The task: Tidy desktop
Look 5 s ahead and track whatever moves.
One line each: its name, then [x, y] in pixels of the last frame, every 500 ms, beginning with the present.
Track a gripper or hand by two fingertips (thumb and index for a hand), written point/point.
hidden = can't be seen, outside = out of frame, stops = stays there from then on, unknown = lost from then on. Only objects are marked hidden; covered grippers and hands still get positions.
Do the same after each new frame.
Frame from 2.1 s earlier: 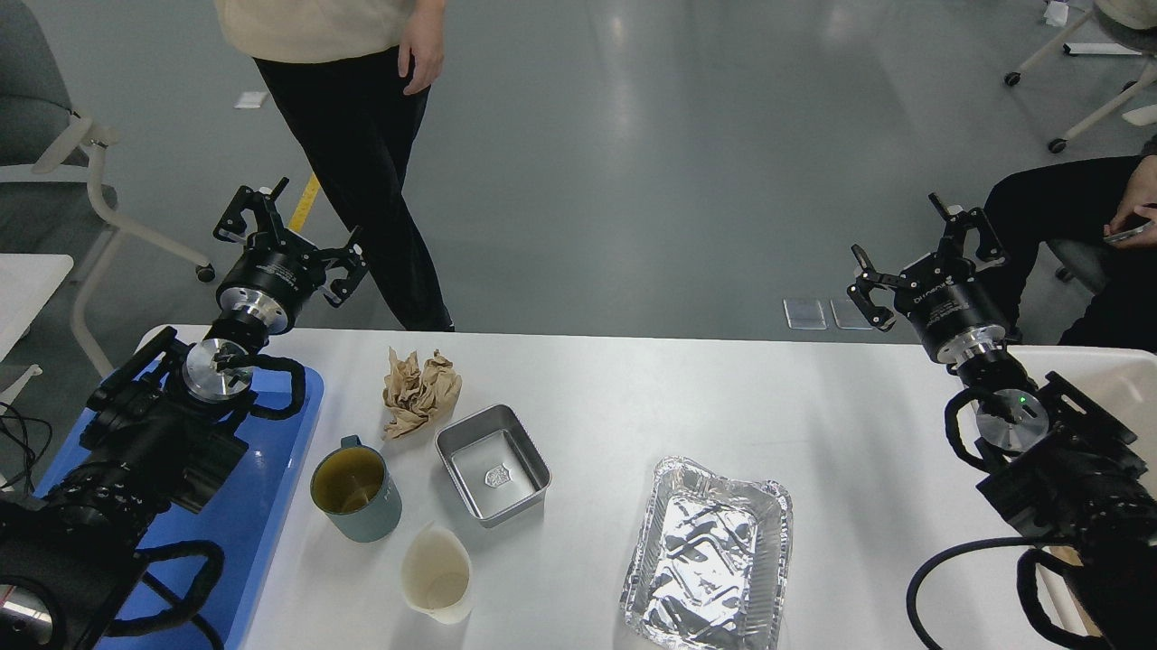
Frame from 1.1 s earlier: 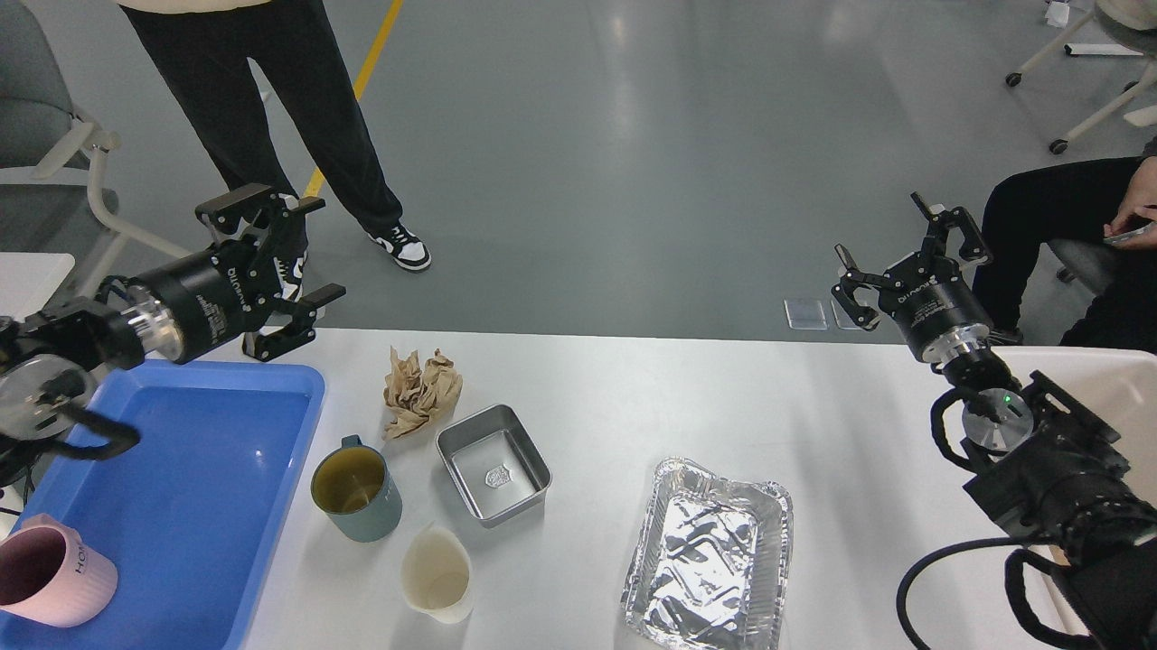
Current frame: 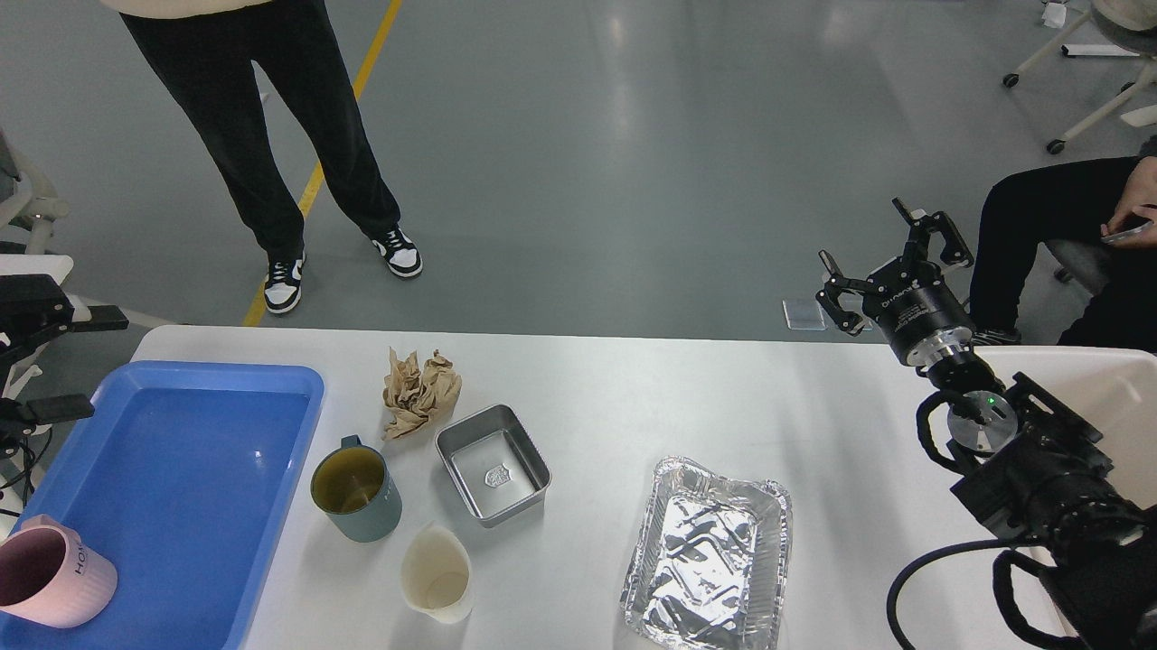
teal HOME mug: [356, 491] [356, 491] [356, 491] [356, 491] [296, 483] [164, 359] [96, 281] [130, 430] [149, 527] [147, 565] [150, 578]
robot's left gripper: [132, 324]/[98, 402] [279, 424]/[230, 477] [334, 471]/[293, 502] [334, 497]/[327, 501] [320, 505]/[320, 505] [68, 287]/[68, 287] [48, 282]/[48, 282] [87, 421]/[87, 421] [114, 540]/[114, 540] [104, 553]/[104, 553] [119, 568]/[115, 568]
robot's right gripper: [887, 196]/[822, 244] [880, 190]/[814, 238] [887, 196]/[821, 244] [881, 196]/[815, 244] [881, 199]/[815, 248] [877, 187]/[810, 237] [870, 179]/[804, 230] [872, 178]/[805, 228] [879, 192]/[812, 243] [878, 195]/[812, 245] [878, 204]/[813, 253]

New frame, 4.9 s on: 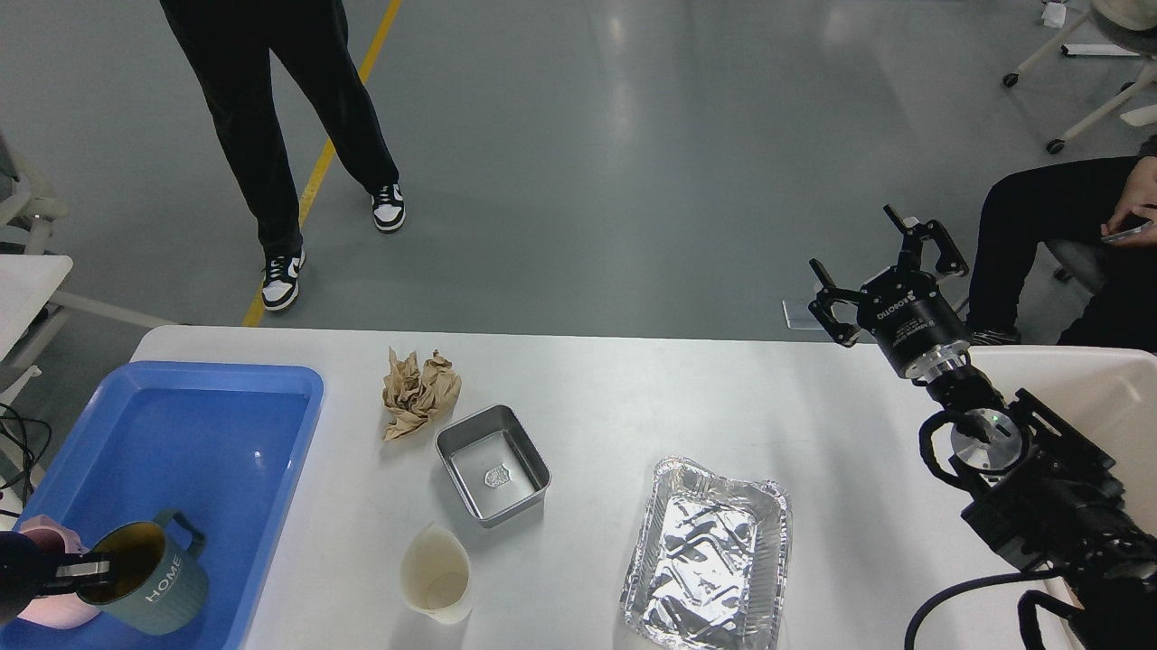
human hand on the left: outside outside outside [339, 2]/[339, 13] [118, 11]/[121, 32] outside outside outside outside outside outside
robot's left gripper: [110, 567]/[110, 567] [146, 566]/[95, 574] [141, 471]/[62, 487] [157, 282]/[89, 311] [244, 252]/[202, 299] [185, 322]/[142, 368] [32, 266]/outside [38, 295]/outside [331, 373]/[272, 390] [459, 433]/[404, 444] [479, 457]/[439, 468]

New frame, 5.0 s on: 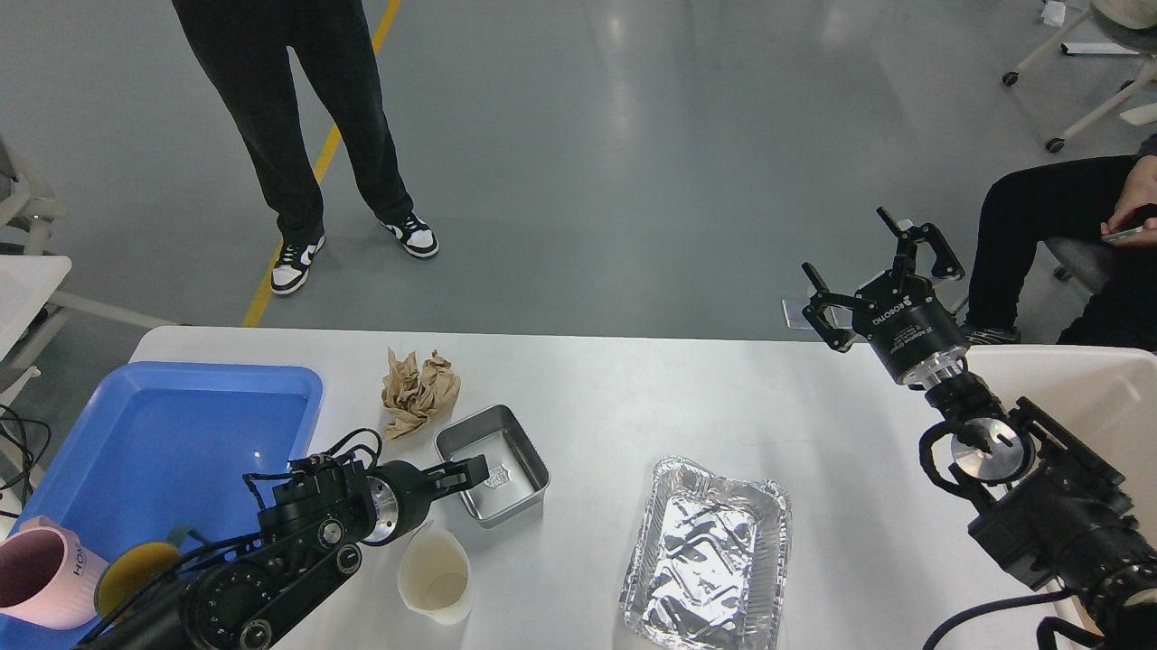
square steel container: [492, 466] [491, 468] [481, 467] [421, 368] [282, 177] [83, 272] [140, 377] [178, 418] [187, 438] stops
robot's left gripper: [478, 458]/[439, 468] [468, 459]/[450, 464] [455, 473]/[454, 473] [401, 357]/[401, 357] [264, 154]/[264, 154] [9, 287]/[9, 287] [105, 376]/[104, 376] [141, 417]/[137, 418] [150, 434]/[122, 445] [153, 376]/[94, 405] [115, 145]/[83, 199]
robot's right gripper: [872, 204]/[805, 255] [869, 209]/[803, 260] [869, 209]/[803, 260] [869, 206]/[802, 257] [865, 207]/[799, 258] [861, 199]/[795, 252] [860, 213]/[796, 265] [860, 226]/[796, 277] [860, 226]/[796, 277] [857, 222]/[793, 274] [853, 214]/[788, 266]

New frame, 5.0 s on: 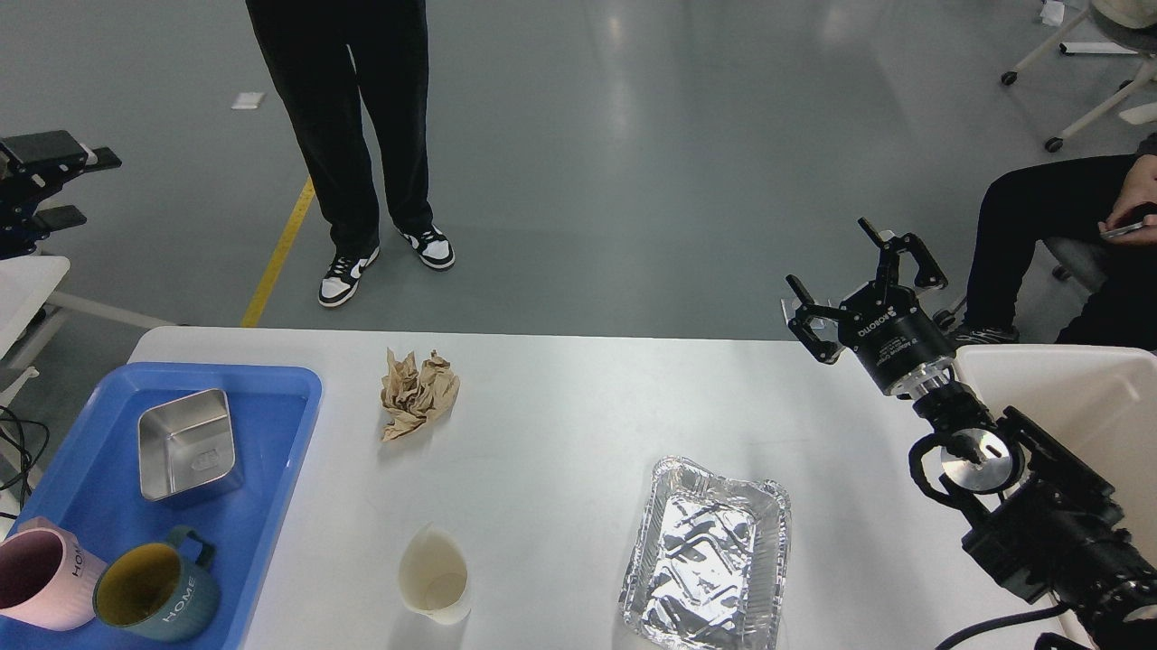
robot's left gripper: [116, 141]/[85, 195] [324, 141]/[330, 206] [374, 227]/[423, 281] [391, 229]/[440, 282] [421, 247]/[470, 299] [434, 264]/[483, 315] [422, 287]/[470, 336] [423, 303]/[469, 352] [420, 304]/[467, 354] [408, 314]/[455, 363] [403, 318]/[451, 367]
robot's right gripper: [853, 214]/[788, 266] [865, 219]/[801, 271] [892, 226]/[829, 277] [894, 224]/[833, 278] [1052, 383]/[1084, 452] [1151, 461]/outside [902, 473]/[967, 487] [781, 471]/[839, 451] [708, 487]/[760, 455] [701, 501]/[723, 483] [715, 469]/[715, 469]

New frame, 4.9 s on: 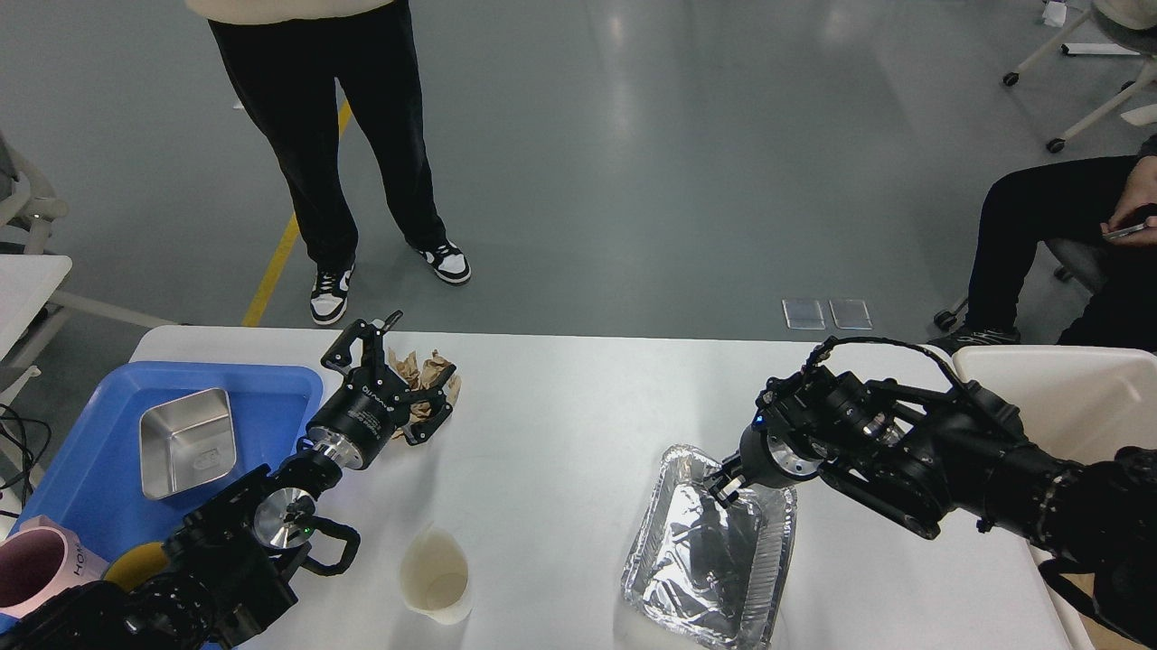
aluminium foil tray: [709, 549] [711, 538] [746, 494] [805, 412] [861, 328] [879, 253] [773, 279] [705, 319] [691, 335] [689, 345] [689, 352]
robot's left gripper: [404, 317]/[451, 366] [402, 322]/[449, 371] [399, 328]/[446, 376] [403, 326]/[450, 374] [405, 320]/[453, 369] [407, 313]/[455, 362] [400, 315]/[449, 363] [393, 319]/[442, 367] [374, 311]/[423, 359] [369, 252]/[400, 317] [110, 254]/[76, 334]
robot's right gripper: [712, 471]/[712, 471] [737, 472]/[737, 472] [804, 461]/[804, 461] [863, 392]/[863, 392] [917, 280]/[917, 280] [949, 179]/[949, 179] [823, 245]/[823, 245] [756, 331]/[756, 331] [749, 339]/[749, 339] [749, 346]/[749, 346] [748, 355]/[748, 355]

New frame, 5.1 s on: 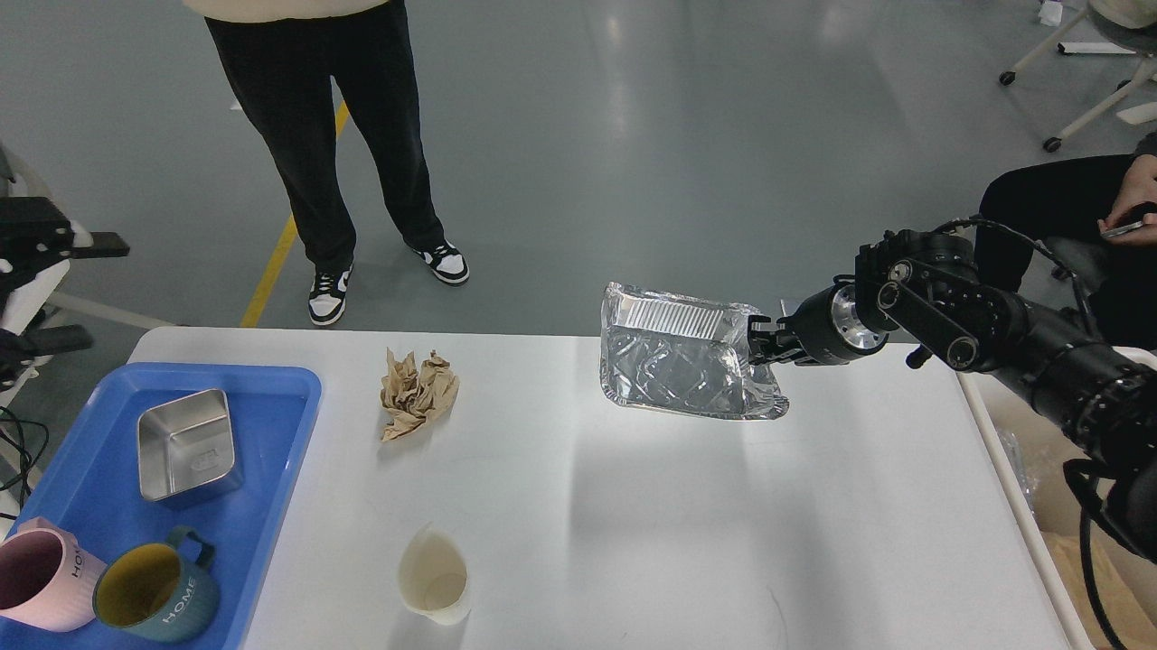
white paper cup: [437, 574] [437, 574] [437, 574] [437, 574] [452, 521] [484, 400] [517, 279] [561, 251] [622, 287] [683, 323] [726, 289]
robot's left gripper: [66, 263]/[24, 344] [113, 325]/[51, 385] [377, 482]/[309, 489] [435, 547]/[374, 539] [422, 570]/[388, 562] [405, 564]/[405, 564] [501, 243]/[501, 243] [589, 165]/[589, 165] [655, 294]/[655, 294] [673, 323]/[648, 325] [751, 250]/[671, 265]

